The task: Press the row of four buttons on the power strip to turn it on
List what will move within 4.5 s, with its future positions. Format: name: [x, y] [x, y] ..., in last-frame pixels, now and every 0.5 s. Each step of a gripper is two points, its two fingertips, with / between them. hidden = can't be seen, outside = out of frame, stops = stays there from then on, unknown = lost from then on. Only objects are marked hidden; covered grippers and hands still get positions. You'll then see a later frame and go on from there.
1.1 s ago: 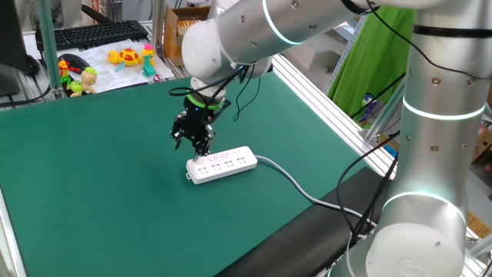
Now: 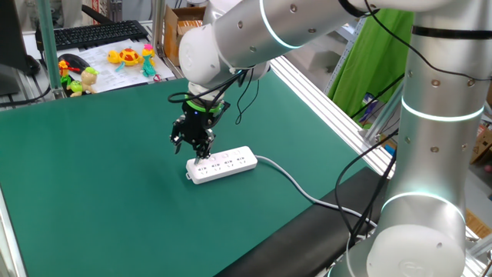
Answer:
gripper: [177, 154]/[194, 163] [177, 153]/[194, 162] [178, 152]/[195, 162] [179, 152]/[195, 162] [177, 154]/[194, 164] [180, 153]/[197, 162] [184, 154]/[203, 161] [196, 159]/[216, 164] [206, 162]/[226, 164] [209, 160]/[227, 159]

